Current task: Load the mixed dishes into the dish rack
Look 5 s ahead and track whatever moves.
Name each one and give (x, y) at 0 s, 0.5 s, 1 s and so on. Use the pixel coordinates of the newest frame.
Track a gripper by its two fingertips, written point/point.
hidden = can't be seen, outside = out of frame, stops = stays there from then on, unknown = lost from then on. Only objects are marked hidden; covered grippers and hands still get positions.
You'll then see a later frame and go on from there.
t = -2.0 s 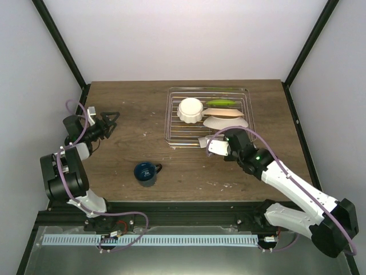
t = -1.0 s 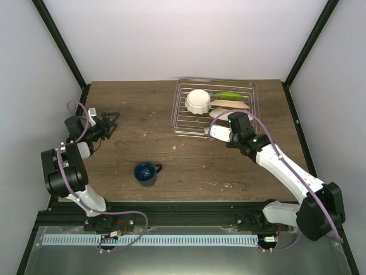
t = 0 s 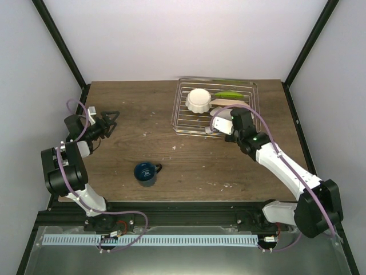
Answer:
dark blue mug: (146, 174) (146, 174) (146, 174) (146, 174) (146, 174) (146, 174) (146, 174) (146, 169) (146, 159) (143, 137) (142, 121)
robot's left gripper: (116, 122)/(118, 112) (116, 123)/(119, 112) (120, 129)/(128, 118) (116, 145)/(128, 134) (120, 166)/(136, 155) (126, 178)/(143, 169) (129, 181)/(142, 175) (135, 178)/(142, 176) (139, 171)/(141, 170) (133, 139)/(135, 139) (129, 119)/(130, 120)
robot's right gripper: (231, 129)/(236, 111) (230, 135)/(235, 114) (215, 142)/(219, 120) (189, 134)/(193, 111) (170, 94)/(184, 73) (173, 92)/(188, 73) (174, 92)/(189, 73) (174, 93)/(190, 77) (173, 85)/(190, 74) (170, 98)/(184, 93) (170, 93)/(179, 95)

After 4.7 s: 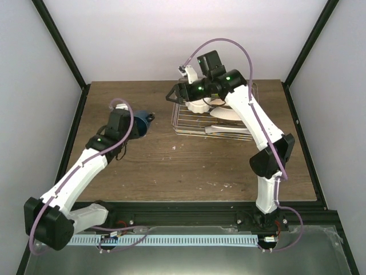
dark blue mug: (140, 123) (144, 120) (147, 112) (152, 110) (153, 108) (152, 105) (152, 105) (156, 101) (166, 96) (180, 97) (187, 100)
robot's left gripper: (130, 124)/(132, 124) (130, 117)/(131, 118) (133, 106)/(135, 106) (139, 105)/(140, 105) (142, 103)/(143, 103) (140, 101)/(141, 101) (141, 102)/(142, 102) (137, 106)/(147, 106) (127, 107)/(150, 108) (117, 107)/(142, 105) (116, 107)/(141, 105)
robot's right gripper: (168, 98)/(180, 96) (168, 94)/(174, 98) (167, 101)/(172, 107) (165, 101)/(169, 106) (163, 103)/(166, 108) (163, 104)/(165, 108) (164, 108)/(165, 109) (165, 102)/(165, 103) (175, 97)/(176, 98) (188, 98)/(190, 98) (195, 101)/(197, 101)

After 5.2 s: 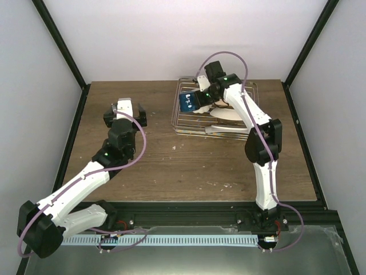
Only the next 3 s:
dark blue mug: (189, 102) (186, 106) (185, 108) (188, 113) stops
robot's left gripper: (114, 107)/(139, 105) (117, 106)/(142, 105) (117, 105)/(141, 105) (118, 104)/(142, 103) (113, 88)/(138, 85) (102, 93)/(122, 87) (100, 100)/(120, 94)
robot's right gripper: (195, 103)/(197, 103) (192, 110)/(194, 109) (191, 110)/(193, 109) (190, 113)/(196, 110) (190, 103)/(207, 93) (247, 70)/(270, 69) (270, 88)/(293, 92)

